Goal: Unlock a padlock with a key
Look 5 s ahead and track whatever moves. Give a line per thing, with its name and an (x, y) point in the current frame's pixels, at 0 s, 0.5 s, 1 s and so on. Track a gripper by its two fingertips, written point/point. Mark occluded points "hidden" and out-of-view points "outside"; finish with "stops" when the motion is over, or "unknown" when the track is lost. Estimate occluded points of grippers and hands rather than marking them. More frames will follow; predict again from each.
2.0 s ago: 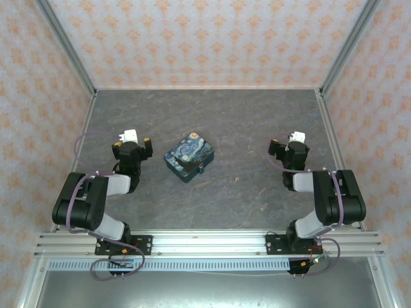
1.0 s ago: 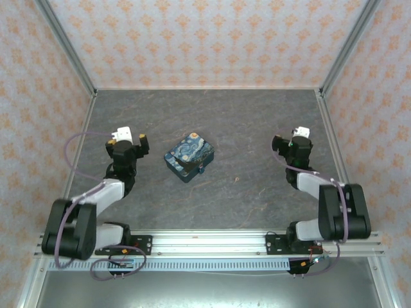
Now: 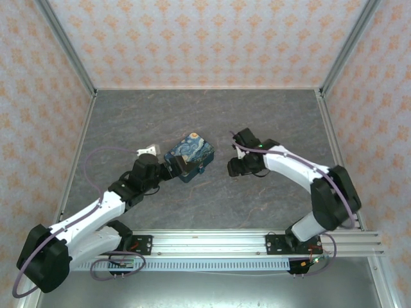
robot's left gripper: (165, 165)/(183, 159) (164, 163)/(181, 156) (163, 164)/(181, 157) (161, 165)/(179, 158) (161, 164)/(179, 157) (161, 165)/(179, 158) (161, 165)/(179, 158) (161, 165)/(179, 158) (161, 166)/(179, 159) (165, 164)/(182, 158) (184, 155)/(194, 145)
robot's right gripper: (231, 173)/(242, 169) (229, 181)/(236, 175) (232, 182)/(237, 178) (234, 181)/(234, 181) (235, 179)/(237, 177) (237, 185)/(242, 182) (236, 189)/(241, 185) (236, 188)/(239, 186) (237, 186)/(238, 185) (232, 174)/(232, 174) (221, 146)/(221, 146)

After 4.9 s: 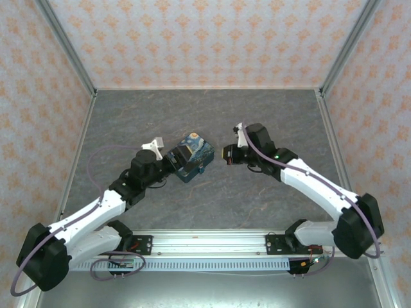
small metal key: hidden (216, 128) (215, 124) (215, 124) (215, 124) (219, 128) (217, 138) (218, 157) stops
robot's left gripper: (179, 158)/(191, 150) (205, 135)/(204, 126) (214, 128)/(212, 121) (215, 126)/(214, 122) (214, 124)/(214, 124) (216, 128)/(216, 128) (214, 138)/(214, 138) (214, 157)/(215, 157) (214, 159)/(214, 159) (214, 159)/(214, 159) (203, 144)/(210, 154)
robot's right gripper: (222, 153)/(222, 153) (217, 126)/(217, 126) (216, 126)/(216, 126) (215, 126)/(215, 126) (215, 125)/(215, 125) (228, 124)/(230, 125) (233, 143)/(237, 141) (223, 160)/(224, 153) (219, 162)/(220, 158) stops

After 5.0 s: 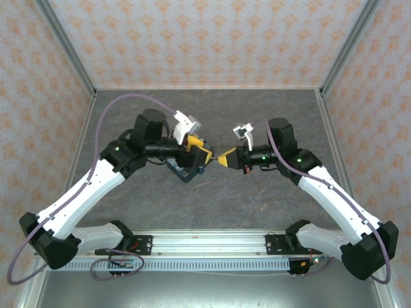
blue Starry Night box: (189, 157) (189, 157) (190, 157) (196, 156) (200, 155) (200, 155) (200, 155) (200, 155) (200, 154) (201, 153) (202, 151)
small metal key: (215, 158) (221, 156) (224, 154) (227, 154) (226, 156) (217, 152) (209, 147) stops
robot's left gripper: (204, 144)/(211, 155) (156, 160)/(175, 152) (163, 161)/(180, 150) (173, 153)/(185, 147) (175, 148)/(192, 144) (174, 163)/(191, 163) (188, 178)/(204, 178) (204, 174)/(219, 176) (199, 173)/(214, 173) (199, 169)/(213, 169) (200, 167)/(210, 167)
robot's right gripper: (220, 161)/(220, 161) (226, 159)/(226, 159) (228, 157)/(228, 157) (230, 158)/(230, 158) (231, 160)/(231, 160) (220, 153)/(220, 153) (210, 149)/(210, 149) stops

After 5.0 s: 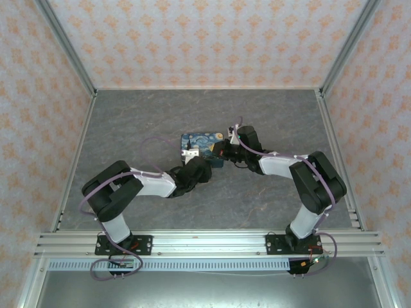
small metal key: (207, 147) (207, 147) (210, 144) (220, 147) (228, 165) (220, 169) (214, 168) (213, 165) (212, 164) stops
robot's left gripper: (200, 167)/(210, 167) (199, 166)/(208, 165) (202, 165)/(207, 165) (201, 165)/(205, 165) (204, 162)/(207, 161) stops
robot's right gripper: (210, 150)/(210, 150) (210, 150)/(210, 150) (211, 150)/(211, 150) (227, 145)/(227, 145) (232, 171)/(232, 171) (223, 173)/(223, 173) (218, 172)/(218, 172) (216, 167)/(216, 167) stops

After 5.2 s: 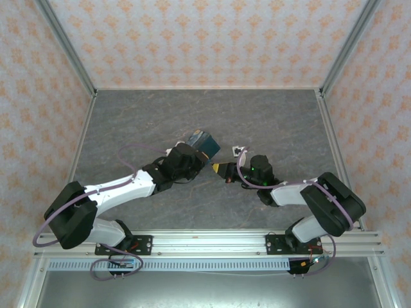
robot's left gripper: (206, 160)/(208, 158) (206, 160)/(208, 158) (206, 160)/(208, 158) (206, 160)/(208, 158) (209, 163)/(211, 161) (203, 164)/(210, 158) (200, 168)/(206, 160) (204, 169)/(208, 162) (205, 165)/(206, 162) (204, 164)/(204, 164) (202, 161)/(202, 161)
robot's right gripper: (213, 167)/(213, 167) (213, 166)/(213, 166) (212, 166)/(212, 166) (209, 165)/(209, 165) (212, 170)/(212, 170) (212, 171)/(212, 171) (211, 171)/(211, 171) (209, 170)/(209, 170) (208, 170)/(208, 171) (211, 170)/(216, 170) (214, 176)/(219, 168)

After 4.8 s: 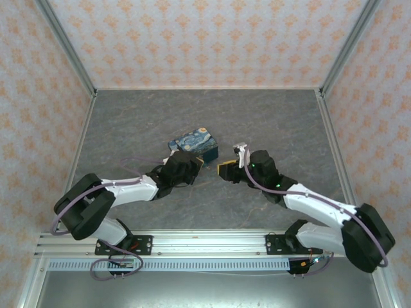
small blue padlock: (202, 164) (202, 164) (202, 164) (202, 164) hidden hidden hidden hidden (202, 171) (200, 173) (199, 172)
small metal key: (206, 167) (206, 167) hidden hidden hidden hidden hidden hidden (205, 176) (202, 179) (200, 179)
robot's left gripper: (203, 162)/(203, 162) (202, 162)/(202, 162) (203, 162)/(203, 162) (203, 162)/(203, 162) (203, 163)/(203, 163) (203, 163)/(203, 162) (203, 163)/(203, 163) (197, 171)/(200, 164) (171, 167)/(177, 153) (166, 162)/(175, 148) (172, 164)/(182, 151)
robot's right gripper: (217, 169)/(222, 165) (216, 181)/(220, 172) (213, 177)/(215, 169) (207, 171)/(209, 165) (207, 170)/(207, 168) (207, 169)/(207, 169) (206, 170)/(206, 170) (207, 175)/(207, 175) (205, 180)/(205, 180) (206, 173)/(213, 172) (199, 174)/(206, 170)

